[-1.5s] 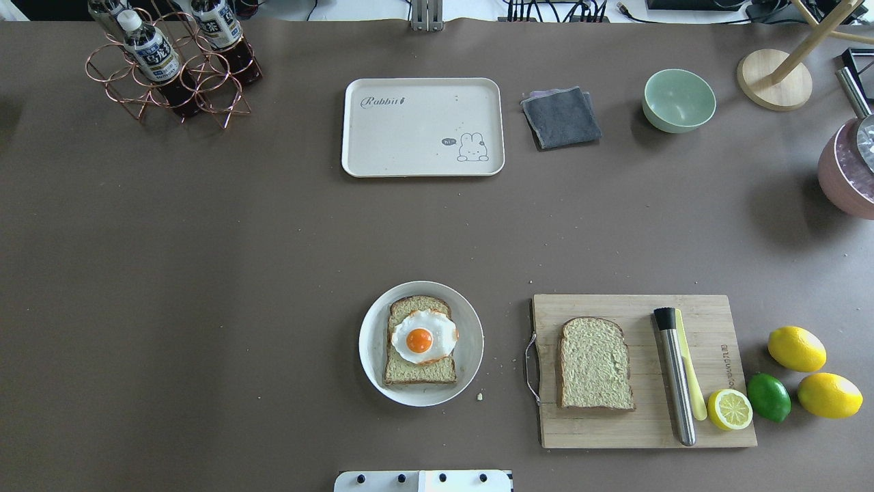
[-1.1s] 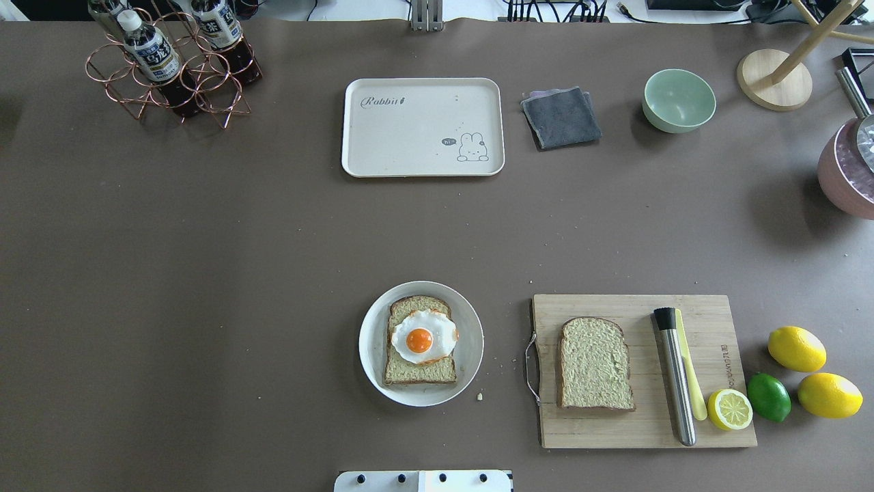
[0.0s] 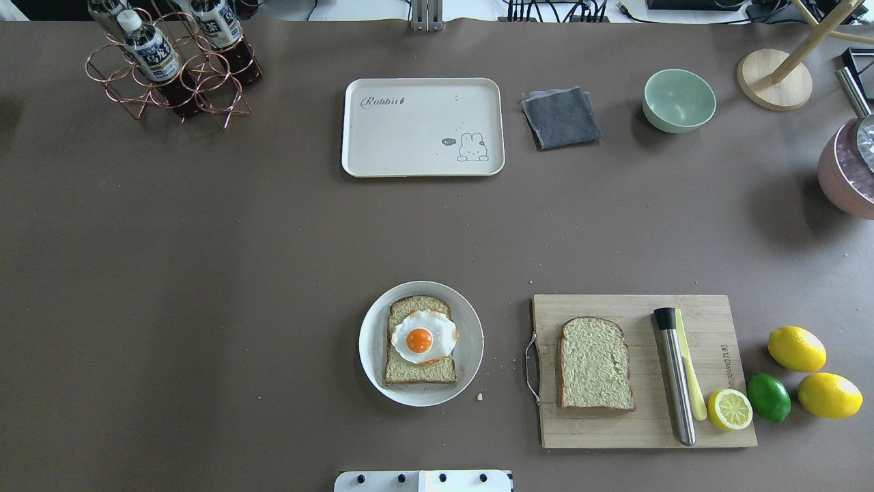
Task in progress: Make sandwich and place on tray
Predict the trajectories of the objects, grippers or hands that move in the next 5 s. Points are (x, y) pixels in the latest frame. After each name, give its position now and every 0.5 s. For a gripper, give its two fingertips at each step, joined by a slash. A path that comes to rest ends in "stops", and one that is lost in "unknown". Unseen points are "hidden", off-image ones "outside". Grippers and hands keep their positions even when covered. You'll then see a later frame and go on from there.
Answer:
plain bread slice: (595, 364) (595, 364) (595, 364) (595, 364) (595, 364) (595, 364) (595, 364) (595, 363) (595, 360) (564, 325) (484, 327)
robot's right gripper: outside outside (849, 242)/outside (720, 276)/(768, 282) (631, 332)/(676, 340) (601, 352)/(637, 359) (605, 353)/(637, 359) (610, 354)/(628, 358) (618, 346)/(622, 347) (587, 313)/(590, 314) (505, 312)/(507, 313)

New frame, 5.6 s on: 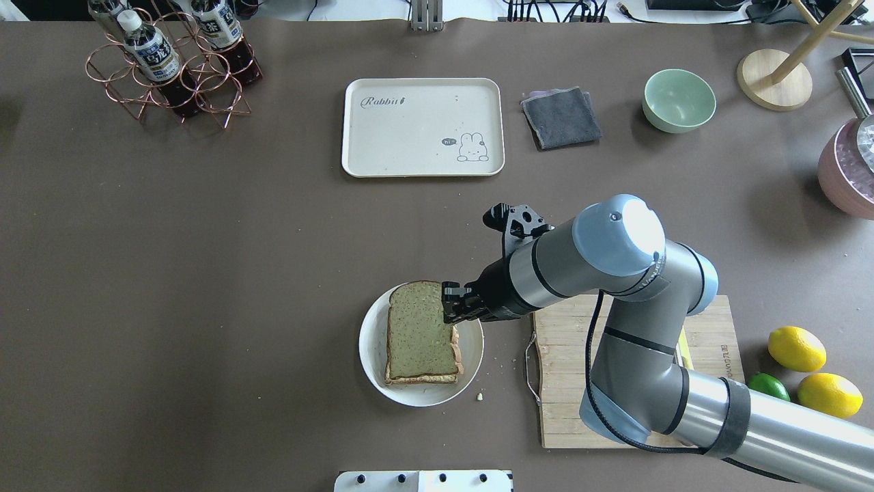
robot's left gripper: outside outside outside outside outside (131, 272)/(189, 260) (263, 307)/(317, 298) (312, 324)/(358, 316) (326, 339)/(365, 332) (338, 343)/(370, 337) (347, 347)/(370, 342)
robot's right gripper: (446, 316)/(448, 317) (441, 328)/(443, 328) (436, 330)/(451, 334) (455, 308)/(497, 319) (519, 273)/(565, 288) (628, 253)/(675, 259) (750, 253)/(796, 251) (795, 264)/(842, 261) (805, 267)/(852, 264) stops

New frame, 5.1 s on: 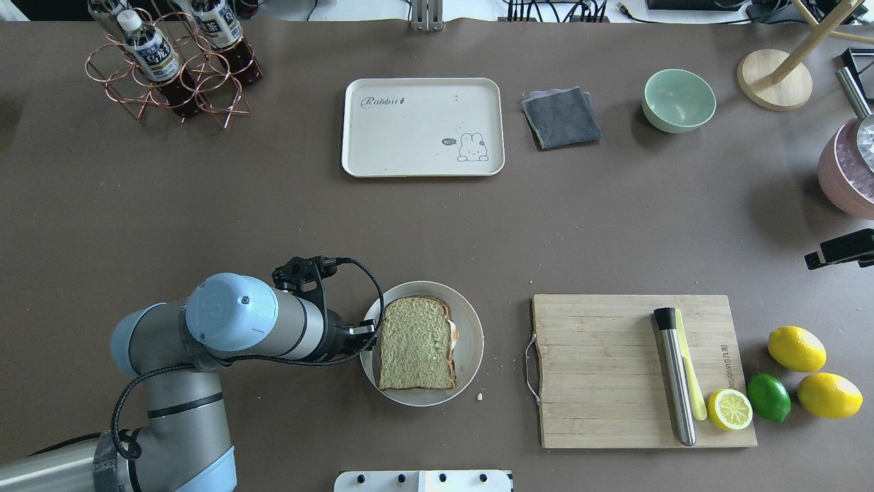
plain bread slice: (415, 343) (421, 330) (414, 265) (407, 200) (413, 154) (419, 108) stops
round white plate: (421, 343) (423, 332) (416, 267) (408, 203) (412, 158) (415, 112) stops
bread slice with egg topping: (421, 342) (424, 330) (417, 267) (410, 203) (414, 158) (419, 113) stops
fried egg: (423, 336) (427, 323) (420, 260) (413, 196) hidden hidden hidden hidden hidden hidden hidden
robot's left gripper: (350, 349)/(370, 344) (365, 347)/(366, 347) (356, 300)/(357, 300) (350, 212)/(351, 212) (363, 135)/(364, 135) (362, 114)/(363, 113) (365, 116)/(370, 114) (334, 106)/(360, 100) (210, 88)/(243, 89) outside/(41, 115) outside
robot's right gripper: (810, 264)/(858, 262) (814, 265)/(862, 264) (814, 264)/(862, 263) (815, 263)/(862, 261) (813, 260)/(860, 258) (825, 250)/(873, 250) (833, 247)/outside (834, 247)/outside (853, 244)/outside outside outside

